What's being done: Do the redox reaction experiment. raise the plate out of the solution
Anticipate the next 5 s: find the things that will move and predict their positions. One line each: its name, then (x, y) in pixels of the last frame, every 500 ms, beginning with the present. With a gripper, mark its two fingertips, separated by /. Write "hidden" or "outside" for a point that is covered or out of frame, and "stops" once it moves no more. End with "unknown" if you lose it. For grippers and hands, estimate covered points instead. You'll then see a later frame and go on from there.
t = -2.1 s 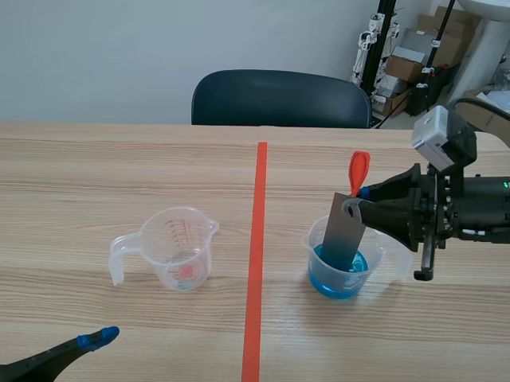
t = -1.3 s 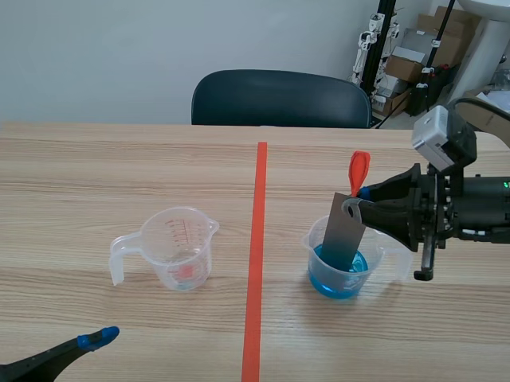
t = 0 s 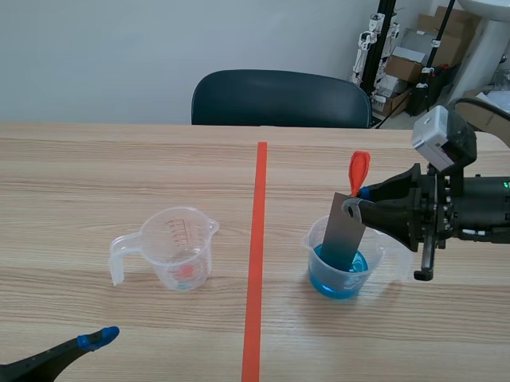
metal plate: (343, 231) (343, 231) (348, 220) (350, 202) (374, 178) (389, 168) (395, 152) (396, 142) (392, 139) stops
robot's right gripper: (352, 205)/(352, 204) (352, 205)/(352, 204) (362, 191)/(362, 190) (367, 168)/(368, 167) (400, 134)/(400, 133) (419, 119)/(419, 118) (423, 100)/(423, 99) (425, 91)/(426, 91) (417, 83)/(417, 82) stops

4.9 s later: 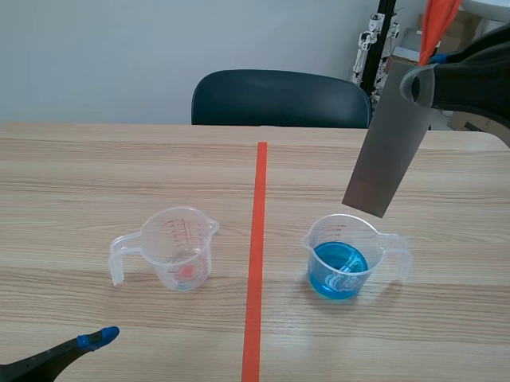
robot's left gripper: (115, 343)/outside (86, 380)/(86, 380) (124, 250)/(124, 250) (181, 195)/(181, 195) (241, 197)/(241, 197) (261, 174)/(261, 174) (289, 166)/(289, 166) (299, 170)/(299, 170) stops

